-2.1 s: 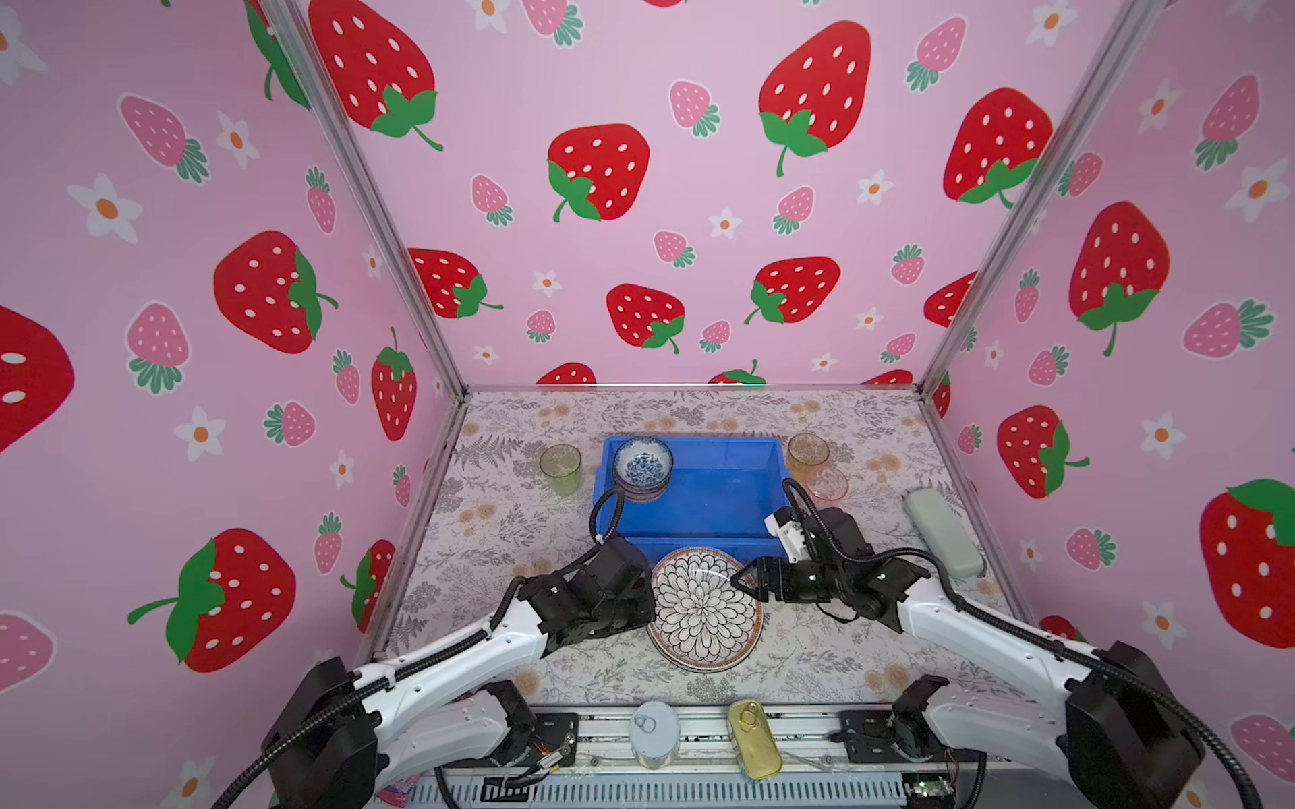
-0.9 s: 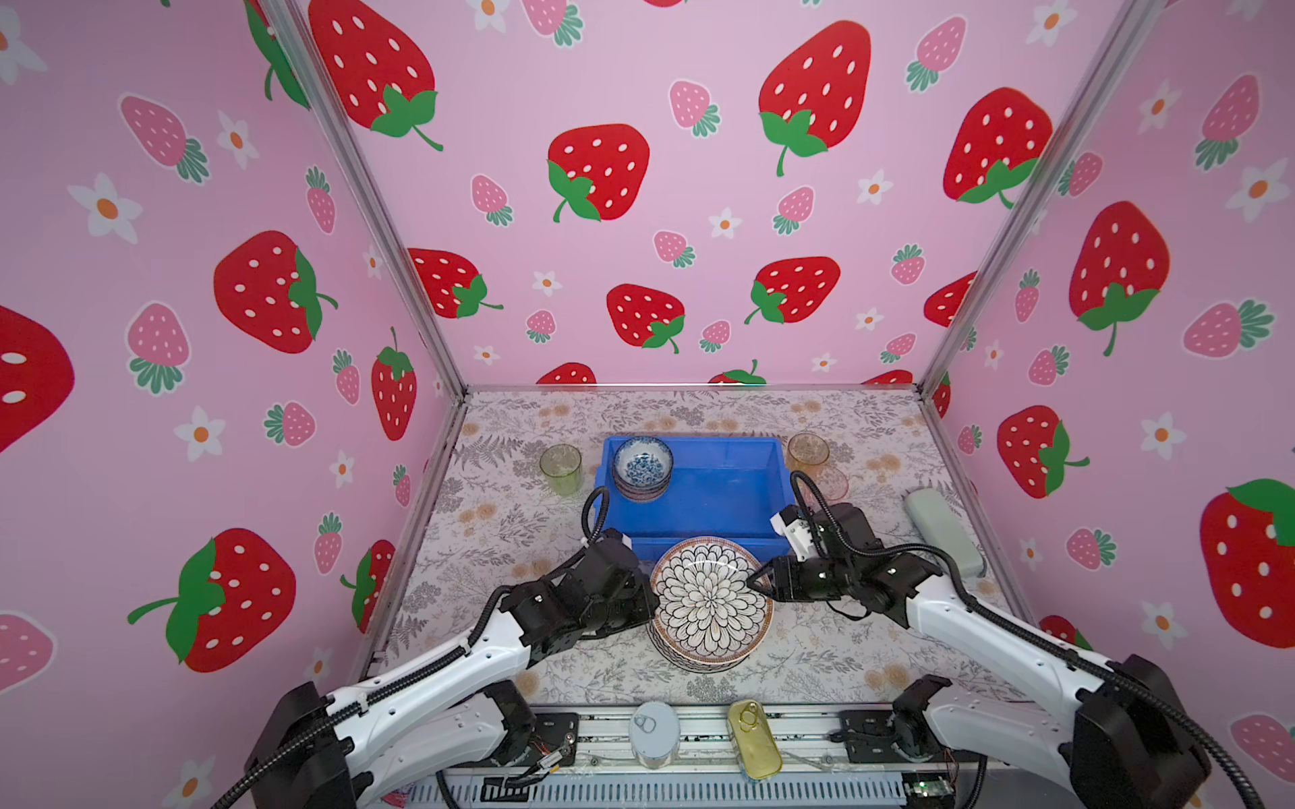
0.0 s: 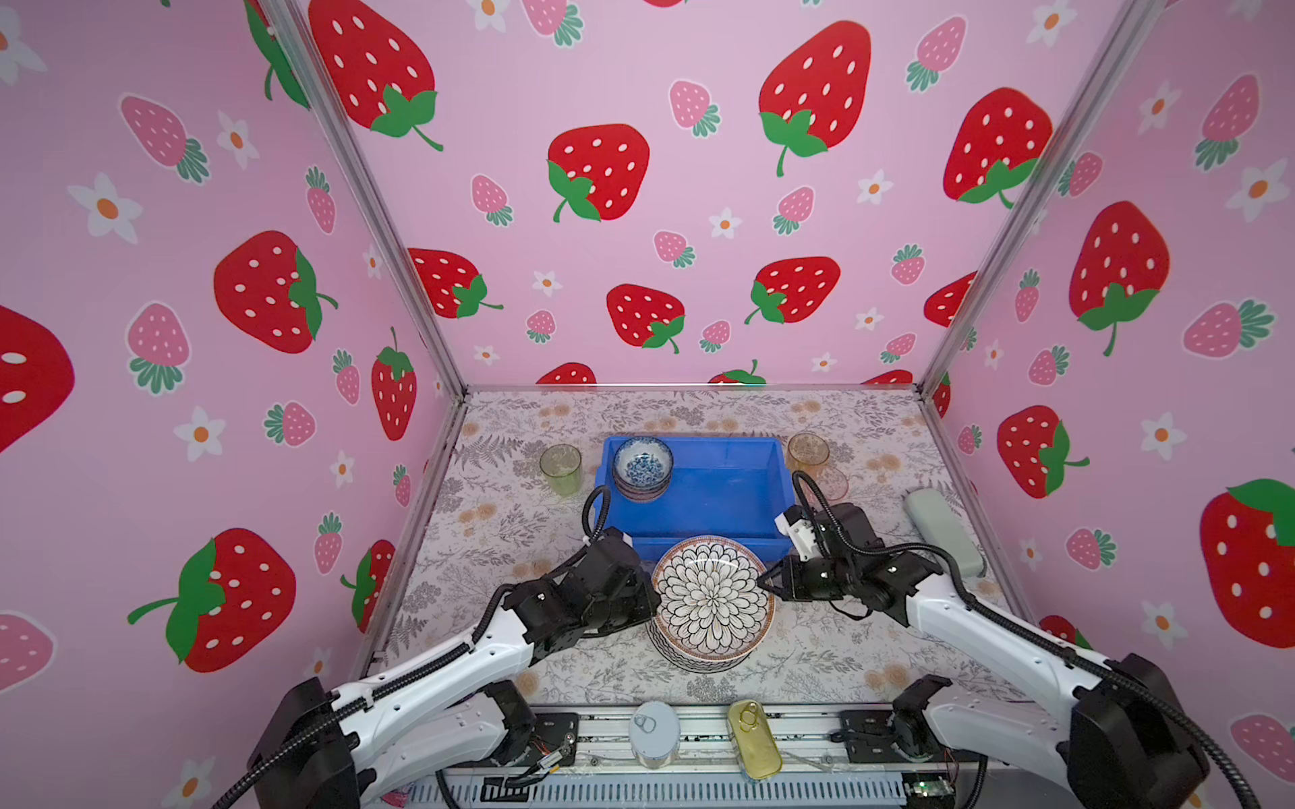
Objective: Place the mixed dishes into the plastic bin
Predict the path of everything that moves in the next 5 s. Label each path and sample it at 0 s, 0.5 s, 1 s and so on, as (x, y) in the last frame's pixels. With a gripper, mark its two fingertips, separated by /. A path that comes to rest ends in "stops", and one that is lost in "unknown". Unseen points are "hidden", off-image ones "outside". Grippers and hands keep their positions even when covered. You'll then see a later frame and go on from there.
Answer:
flower-patterned plate with orange rim: (712, 597) (712, 597) (710, 580) (718, 542) (721, 518) (724, 495) (726, 471) (728, 475) (728, 478) (724, 487) (719, 491)
robot's left gripper: (658, 600)/(661, 599) (656, 596)/(672, 590) (639, 579)/(672, 565) (611, 563)/(643, 546) (595, 560)/(625, 542) (591, 558)/(620, 539) (590, 562)/(619, 542) stops
robot's right gripper: (754, 582)/(755, 582) (754, 583)/(756, 584) (754, 567)/(756, 568) (764, 536)/(765, 537) (775, 508)/(777, 509) (775, 493)/(776, 495) (764, 485)/(765, 486) (764, 490)/(765, 492) (766, 494)/(767, 495) (760, 503)/(762, 504) (757, 504)/(759, 506)

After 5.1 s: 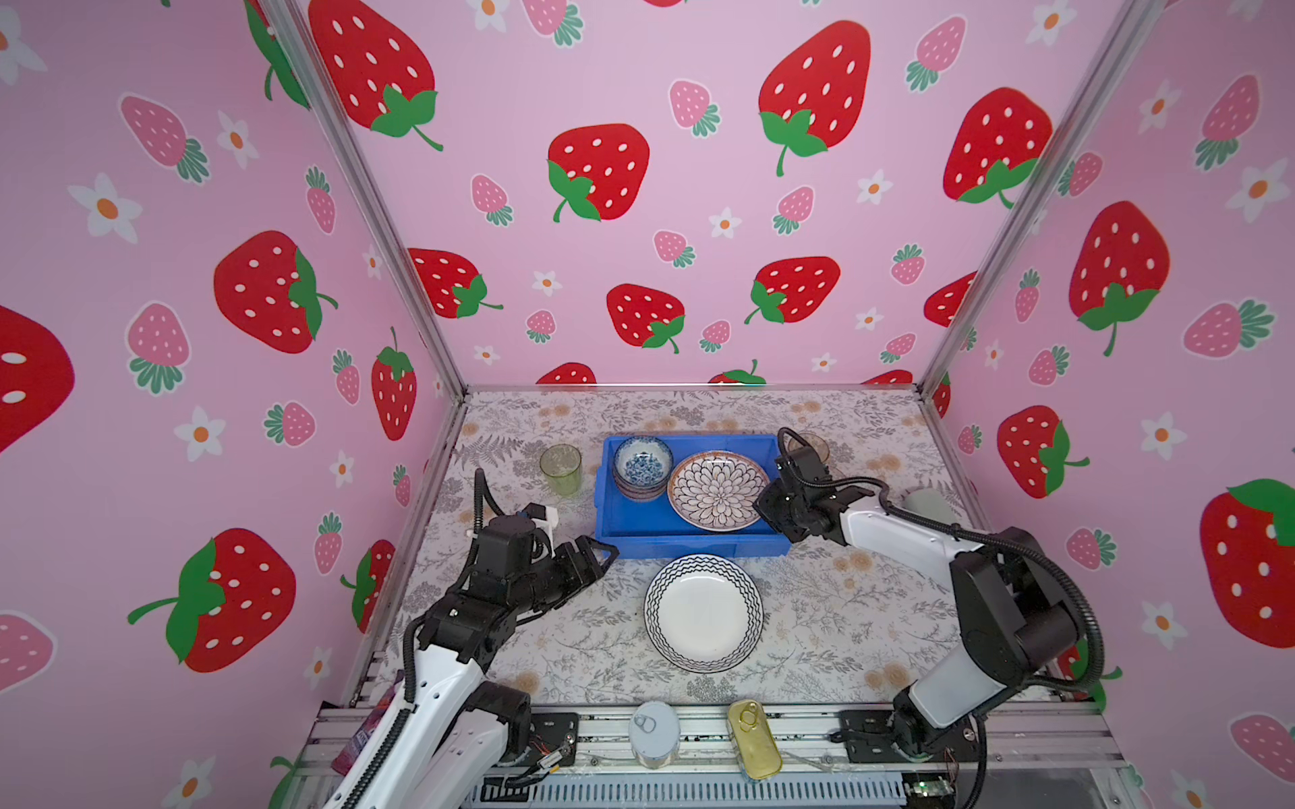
robot's left gripper: (589, 571)/(616, 551) (588, 571)/(615, 551) (588, 573)/(615, 553) (587, 577)/(615, 556) (579, 596)/(616, 570) (574, 606)/(611, 579) (576, 601)/(612, 571) (582, 593)/(618, 564) stops
robot's right gripper: (757, 504)/(759, 505) (755, 495)/(759, 501) (762, 485)/(766, 491) (773, 462)/(781, 475) (764, 459)/(796, 477) (764, 554)/(790, 558) (744, 601)/(762, 604) (742, 601)/(756, 605) stops

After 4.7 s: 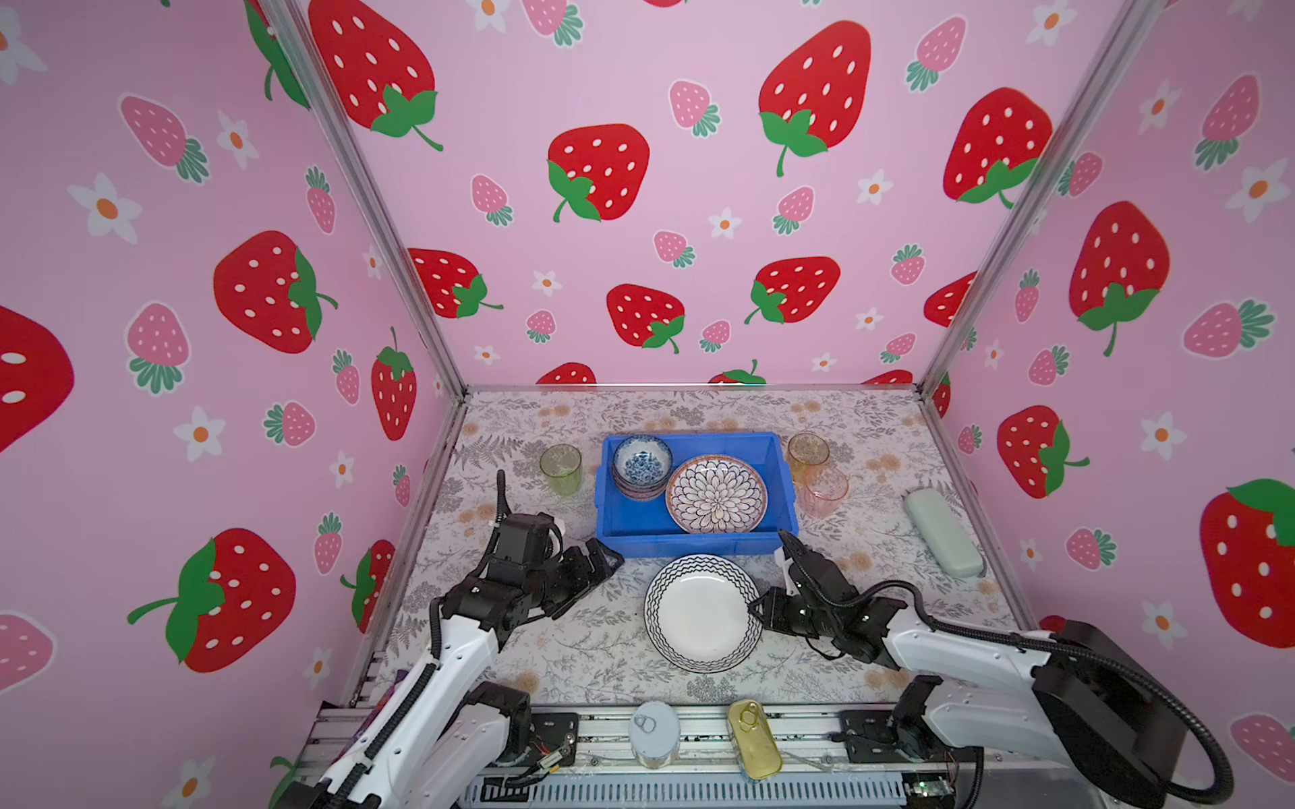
white plate with black zigzag rim: (704, 613) (708, 615) (712, 617) (708, 620) (697, 608) (688, 592) (687, 568) (686, 564) (685, 558) (683, 556) (688, 544)
robot's left gripper: (586, 588)/(622, 559) (587, 587)/(623, 558) (587, 587)/(623, 559) (587, 588)/(623, 561) (588, 587)/(624, 560) (598, 593)/(634, 567) (607, 589)/(643, 565) (621, 572)/(640, 560) (632, 566)/(637, 563) (630, 566)/(634, 564) (637, 552)/(640, 550)
robot's right gripper: (745, 605)/(749, 607) (745, 605)/(747, 606) (753, 610)/(755, 611) (750, 612)/(752, 613) (739, 598)/(740, 599) (731, 579)/(733, 579) (729, 552)/(730, 553) (728, 547)/(730, 547) (726, 542)/(728, 542) (723, 535)/(728, 536) (752, 490)/(771, 497)

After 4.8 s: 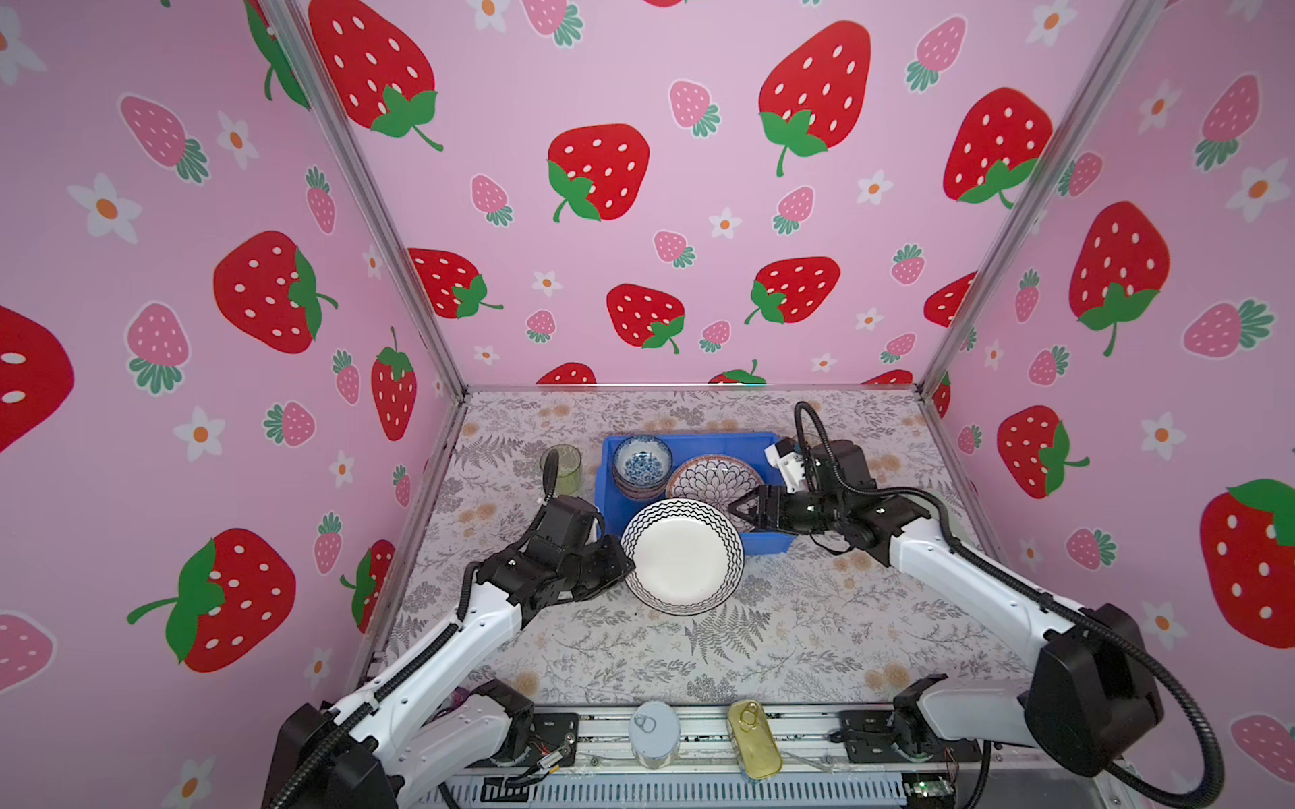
white plate with black zigzag rim: (682, 556) (695, 530) (708, 504) (720, 482) (721, 485) stops
robot's left gripper: (631, 566)/(634, 564) (652, 524)/(655, 522) (676, 487)/(679, 485) (675, 492)/(678, 490) (683, 496)/(685, 494) (685, 501)/(688, 499) (684, 508)/(687, 506) (685, 509)/(693, 503) (682, 512)/(701, 497) (682, 508)/(722, 482) (657, 488)/(703, 467)
robot's right gripper: (730, 507)/(746, 512) (780, 482)/(806, 493) (810, 498)/(838, 512) (814, 501)/(843, 513) (812, 504)/(840, 516) (815, 505)/(841, 517) (816, 507)/(842, 519) (816, 508)/(842, 520) (816, 507)/(840, 518) (821, 502)/(849, 516) (841, 472)/(877, 487)

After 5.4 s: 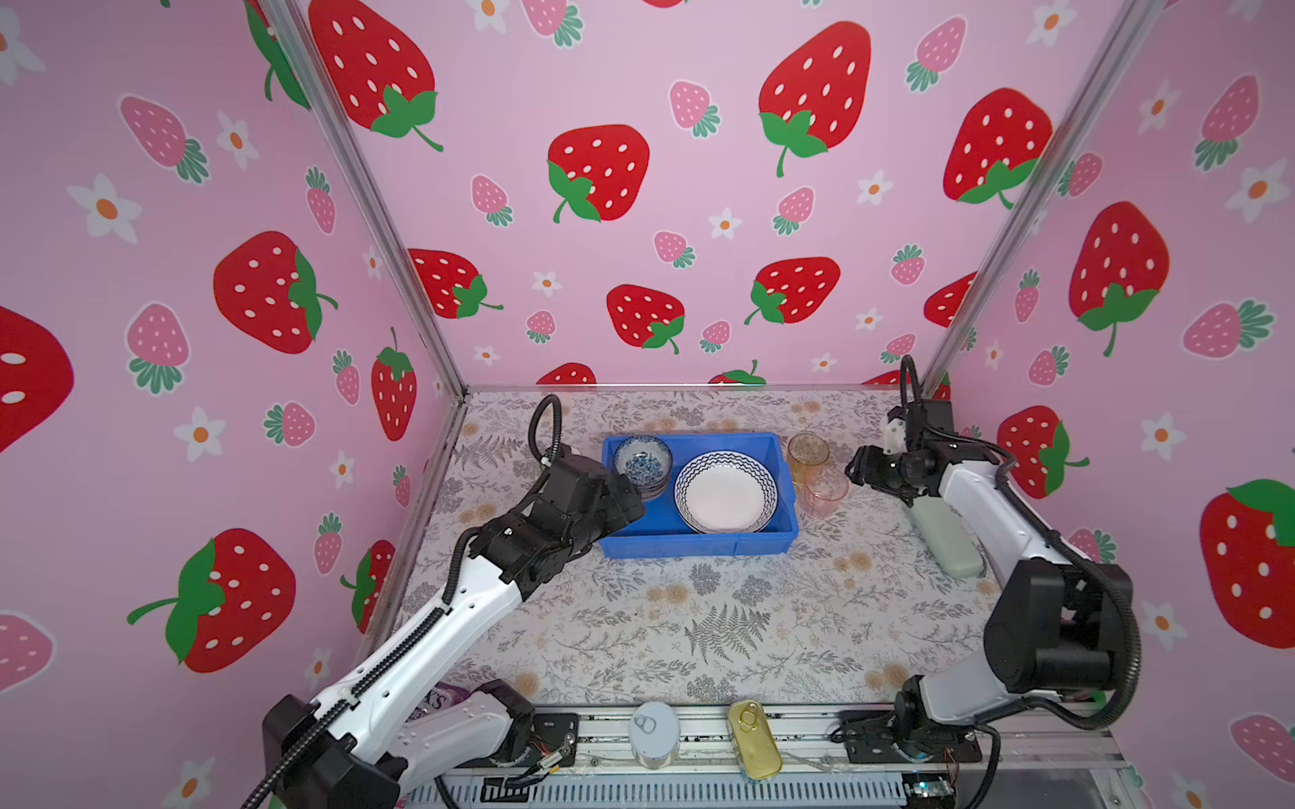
translucent pink cup: (823, 491) (823, 491) (823, 491) (822, 488) (820, 480) (808, 471) (734, 469) (671, 492) (654, 503) (651, 511) (650, 516)
robot's left gripper: (592, 516)/(638, 491) (545, 546)/(590, 514) (543, 554)/(588, 522) (542, 559)/(585, 526) (540, 561)/(582, 526) (537, 559)/(578, 523) (537, 544)/(576, 508) (527, 548)/(565, 511) (527, 552)/(565, 515) stops
robot's right gripper: (847, 466)/(872, 476) (831, 474)/(849, 481) (836, 479)/(844, 481) (837, 481)/(839, 482) (843, 476)/(845, 476) (837, 460)/(839, 461) (758, 457)/(760, 456) (680, 478)/(682, 478) (671, 487)/(673, 487) (667, 495)/(668, 494) (662, 503)/(664, 502)

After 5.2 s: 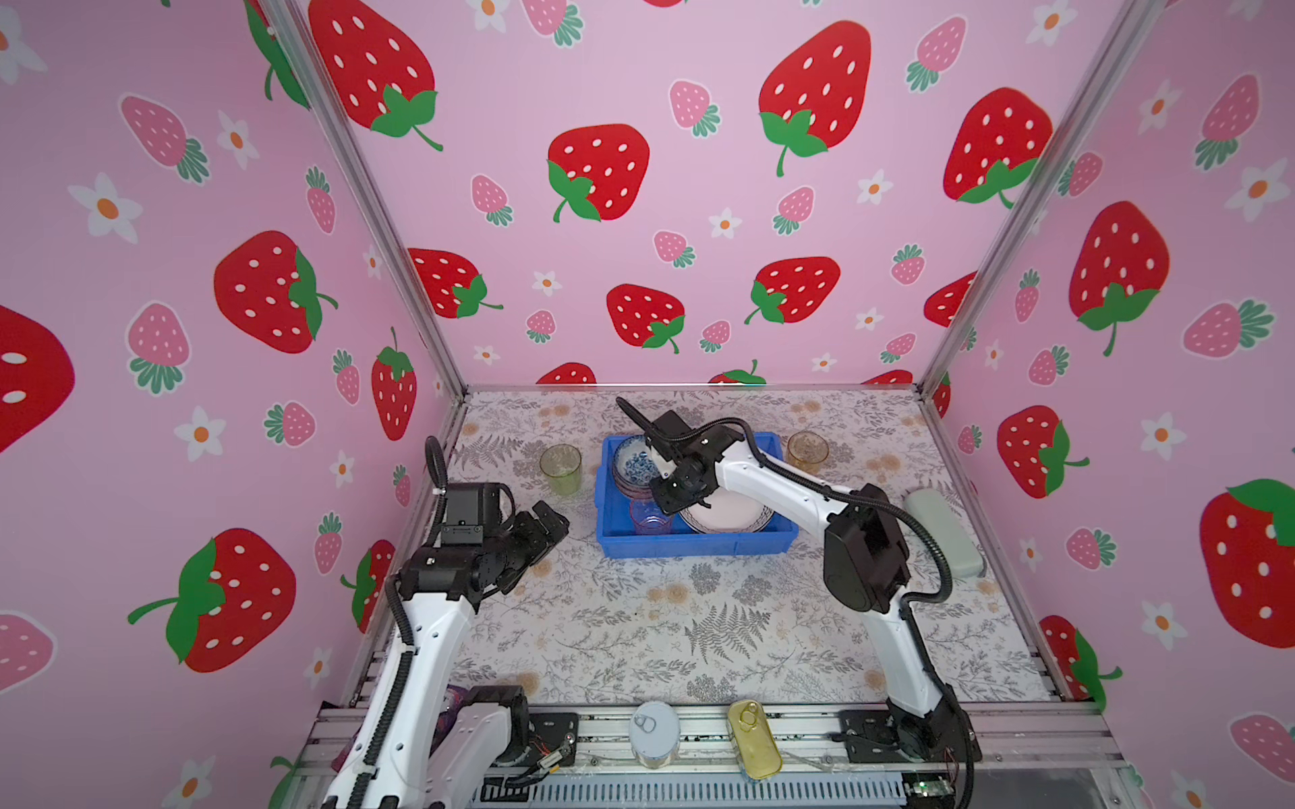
translucent green cup: (563, 469) (563, 469) (563, 469) (563, 469) (563, 469) (563, 469) (563, 469) (567, 469) (570, 469) (577, 469) (615, 474)
robot's left gripper: (529, 559)/(567, 522) (529, 562)/(567, 524) (529, 564)/(567, 525) (525, 514)/(564, 481) (522, 479)/(551, 456) (528, 474)/(555, 455) (544, 477)/(563, 466) (550, 474)/(558, 470) (550, 476)/(553, 475) (544, 471)/(547, 470) (582, 471)/(585, 470)
robot's right gripper: (660, 502)/(665, 501) (651, 503)/(671, 496) (659, 479)/(704, 467) (754, 484)/(798, 486) (798, 506)/(842, 514) (813, 508)/(857, 516) stops

